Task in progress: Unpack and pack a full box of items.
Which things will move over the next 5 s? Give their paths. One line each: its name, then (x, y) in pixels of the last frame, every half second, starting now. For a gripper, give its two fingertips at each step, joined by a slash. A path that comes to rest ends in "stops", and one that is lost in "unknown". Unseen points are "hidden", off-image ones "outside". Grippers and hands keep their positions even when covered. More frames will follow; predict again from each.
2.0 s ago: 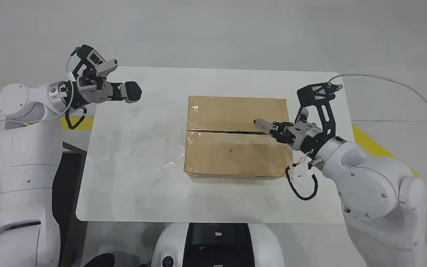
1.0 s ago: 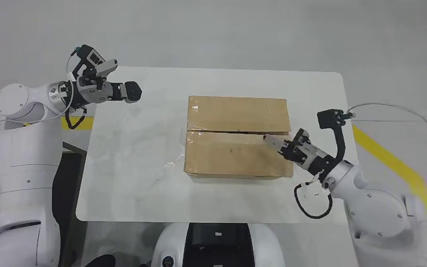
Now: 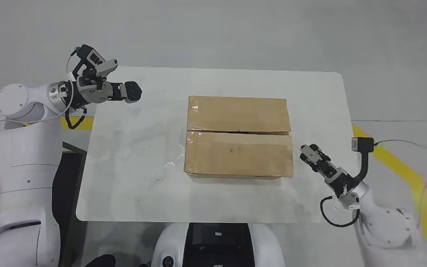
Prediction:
brown cardboard box: (238, 138) (238, 138) (237, 138) (235, 137) (234, 137) (230, 140) (227, 146) (225, 155) (226, 157) (227, 153) (228, 149)
robot's right gripper: (303, 147)/(302, 146) (307, 150)/(296, 143) (307, 147)/(290, 139) (317, 145)/(293, 134) (329, 158)/(292, 138) (331, 190)/(285, 161) (320, 222)/(269, 190) (290, 242)/(250, 219) (279, 236)/(249, 226) (281, 212)/(259, 213) (281, 192)/(262, 196)

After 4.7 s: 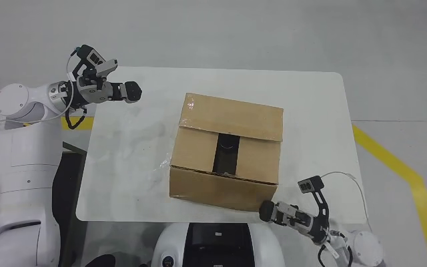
robot's left gripper: (141, 92)/(116, 62) (141, 92)/(116, 62) (141, 92)/(116, 62) (141, 92)/(116, 62) (141, 92)/(116, 62) (142, 92)/(116, 62) (162, 122)/(141, 97) (179, 160)/(168, 139) (188, 156)/(180, 135) (187, 134)/(178, 111) (188, 127)/(180, 103)
robot's right gripper: (280, 204)/(259, 207) (283, 187)/(265, 192) (288, 180)/(269, 183) (322, 172)/(301, 169) (341, 150)/(319, 149) stops

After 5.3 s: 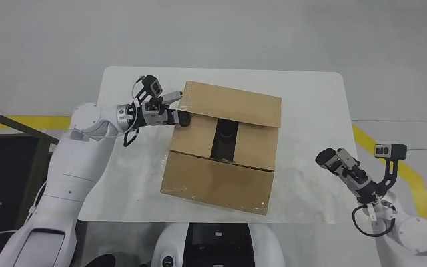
brown cardboard box: (224, 148) (225, 144) (227, 135) (228, 130) (228, 129) (228, 129) (227, 131) (225, 140) (227, 149) (232, 150) (233, 146)
robot's left gripper: (190, 119)/(181, 94) (194, 94)/(182, 67) (195, 69)/(182, 37) (197, 62)/(187, 30) (202, 57)/(192, 21) (201, 58)/(192, 22) (194, 61)/(191, 26) (193, 71)/(195, 37) (194, 79)/(196, 45) (192, 90)/(193, 56) (174, 71)/(163, 34)

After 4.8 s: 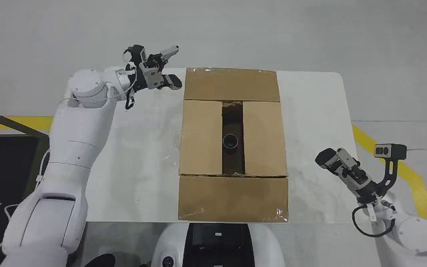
brown cardboard box: (233, 146) (233, 146) (233, 146) (233, 146) (233, 146) (233, 146) (230, 145) (228, 144) (228, 144) (227, 144) (224, 143)
robot's left gripper: (180, 83)/(177, 47) (164, 84)/(152, 53) (147, 108)/(133, 92) (134, 104)/(116, 90) (129, 98)/(112, 79) (129, 98)/(112, 79) (129, 98)/(112, 79) (129, 98)/(112, 79) (129, 98)/(112, 79) (129, 98)/(112, 79) (122, 80)/(98, 62)
robot's right gripper: (341, 150)/(319, 150) (341, 150)/(319, 150) (341, 150)/(319, 150) (334, 148)/(301, 147) (260, 158)/(241, 164) (234, 150)/(221, 159) (219, 141)/(216, 151) (214, 144)/(216, 154) (209, 134)/(206, 148) (174, 142)/(174, 149) (132, 174)/(143, 169)

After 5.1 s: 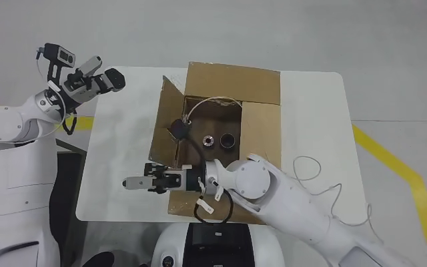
robot's left gripper: (123, 78)/(99, 59) (121, 72)/(96, 53) (121, 72)/(96, 53) (121, 72)/(96, 53) (121, 72)/(96, 53) (122, 72)/(98, 54) (118, 80)/(93, 64) (119, 87)/(93, 73) (119, 89)/(93, 74) (115, 83)/(89, 67) (112, 66)/(79, 47)
robot's right gripper: (127, 183)/(139, 174) (126, 179)/(134, 165) (126, 179)/(134, 165) (126, 179)/(134, 165) (126, 179)/(134, 165) (125, 178)/(134, 165) (165, 156)/(181, 151) (204, 140)/(217, 147) (201, 136)/(214, 146) (186, 128)/(195, 134) (137, 130)/(155, 129)

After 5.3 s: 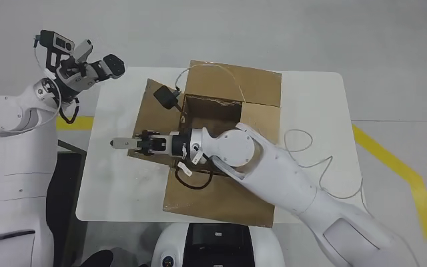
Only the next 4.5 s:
brown cardboard box: (219, 142) (219, 142) (220, 142) (221, 143) (226, 144) stops
robot's left gripper: (123, 64)/(90, 43) (143, 94)/(119, 73) (146, 119)/(135, 102) (159, 140)/(149, 126) (170, 153)/(162, 140) (181, 157)/(173, 143) (188, 132)/(180, 119) (219, 125)/(223, 111) (237, 127)/(248, 115) (245, 129)/(261, 122)
robot's right gripper: (113, 143)/(136, 140) (104, 152)/(129, 150) (149, 135)/(173, 137) (208, 144)/(227, 148) (237, 146)/(250, 151) (250, 151)/(259, 154) (264, 154)/(269, 156) (275, 167)/(272, 163) (254, 181)/(249, 170) (250, 194)/(241, 183)

